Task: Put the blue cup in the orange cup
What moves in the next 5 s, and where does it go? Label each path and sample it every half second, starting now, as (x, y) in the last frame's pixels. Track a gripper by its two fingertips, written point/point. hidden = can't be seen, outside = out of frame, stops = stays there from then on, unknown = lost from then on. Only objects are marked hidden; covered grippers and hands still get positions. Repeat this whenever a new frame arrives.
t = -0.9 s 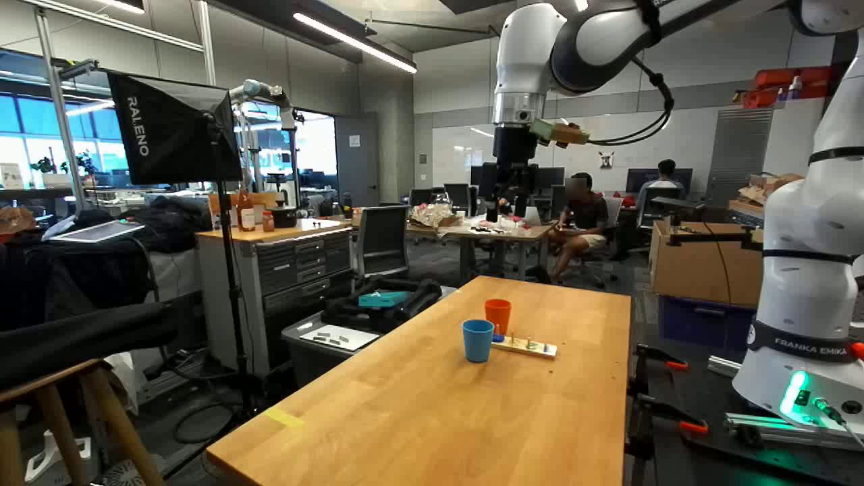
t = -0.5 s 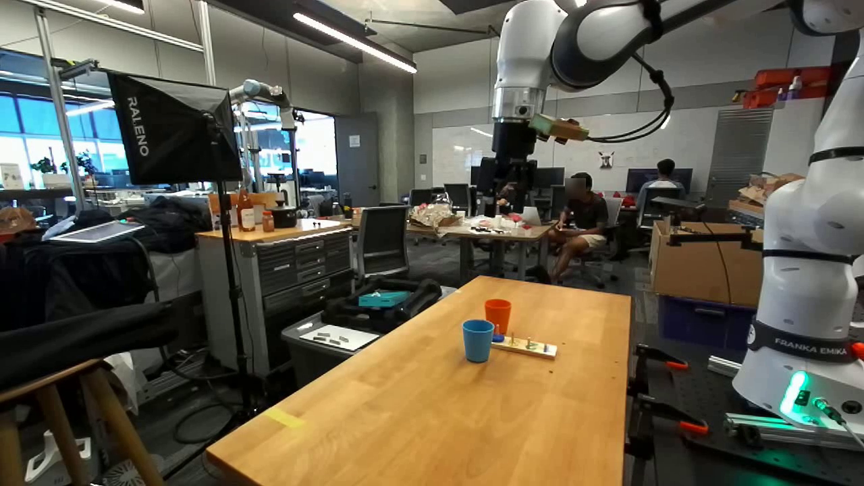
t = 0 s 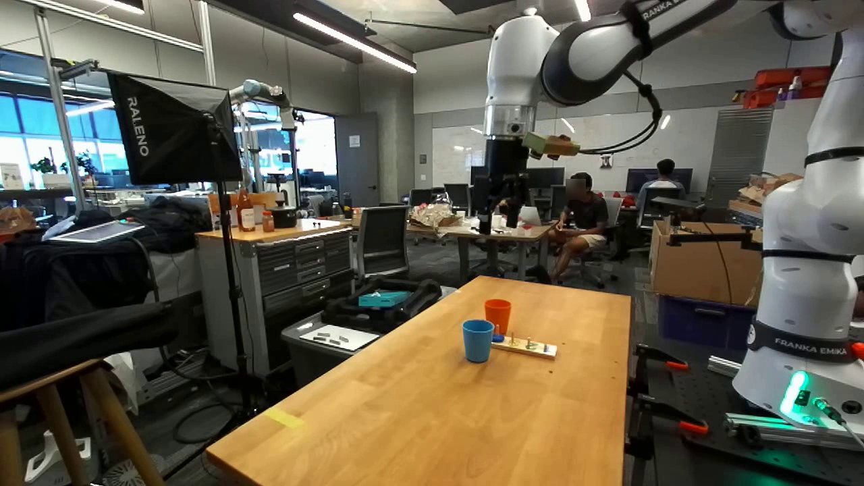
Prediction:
blue plastic cup: (478, 340) (478, 340) (478, 340) (478, 340) (478, 340) (476, 340) (474, 339) (473, 339) (462, 304) (466, 278) (482, 272)
gripper: (510, 227)/(486, 234) (484, 268)/(462, 282) (464, 289)/(442, 307) (467, 313)/(446, 333) (473, 321)/(452, 343) (477, 328)/(458, 348) (472, 342)/(464, 349) (464, 341)/(463, 342) (447, 306)/(445, 307) (457, 278)/(455, 279) (472, 273)/(470, 274)

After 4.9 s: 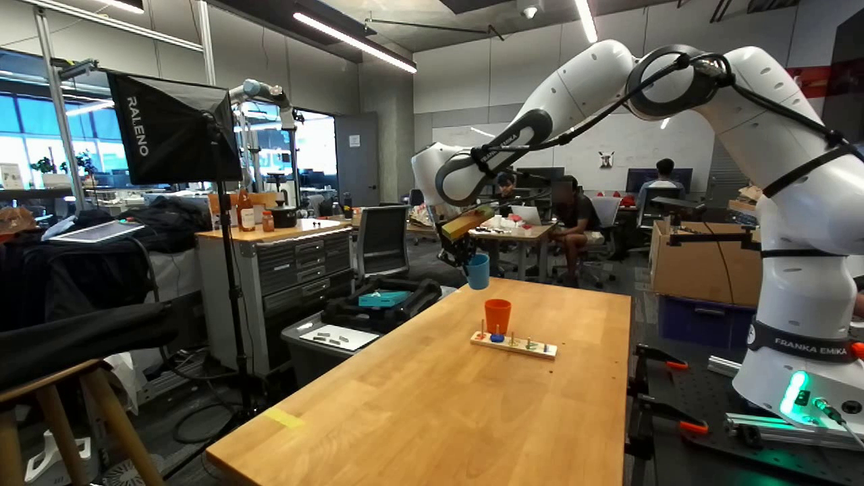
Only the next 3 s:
blue plastic cup: (478, 271) (492, 274) (496, 275) (498, 295) (498, 311) stops
gripper: (468, 273)/(466, 274) (482, 277)/(480, 278) (488, 277)/(487, 278) (488, 280)/(485, 282) (493, 274)/(477, 286) (470, 270)/(446, 283) (442, 256)/(419, 263)

